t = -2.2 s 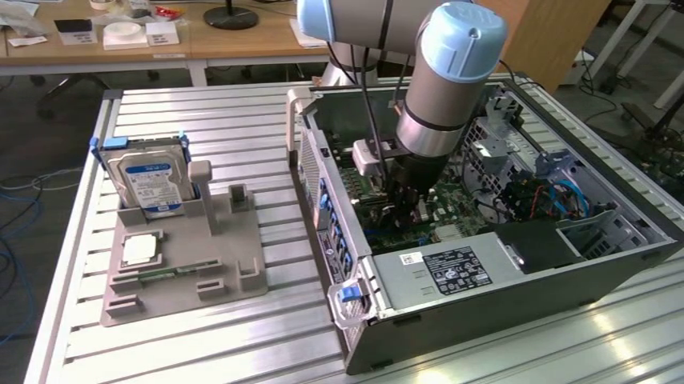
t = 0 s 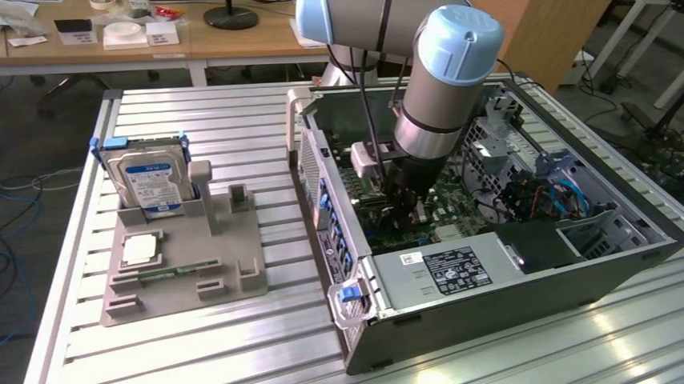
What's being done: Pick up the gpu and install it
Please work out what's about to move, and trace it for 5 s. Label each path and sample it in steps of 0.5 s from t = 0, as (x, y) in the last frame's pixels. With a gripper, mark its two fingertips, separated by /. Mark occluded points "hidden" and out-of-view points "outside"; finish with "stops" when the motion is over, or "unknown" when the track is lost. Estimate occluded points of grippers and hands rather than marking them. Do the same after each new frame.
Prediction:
gripper: (388, 222)/(392, 231) (387, 220)/(393, 233) (388, 217)/(394, 229) (391, 209)/(397, 222) (394, 201)/(400, 214) (396, 195)/(403, 208) (397, 198)/(401, 206) stops

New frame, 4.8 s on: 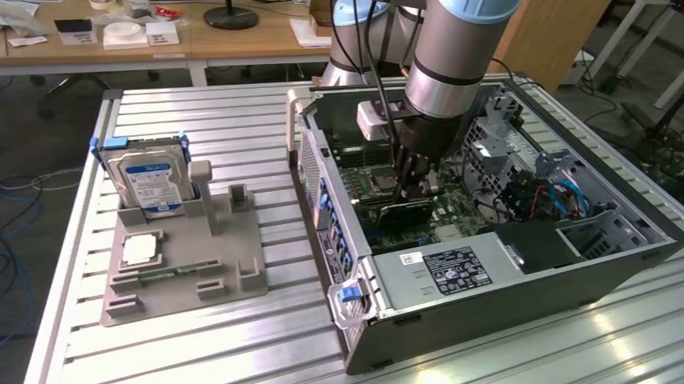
gripper: (399, 202)/(399, 202) (397, 202)/(398, 202) (394, 202)/(394, 203) (390, 202)/(390, 203) (385, 202)/(385, 203) stops

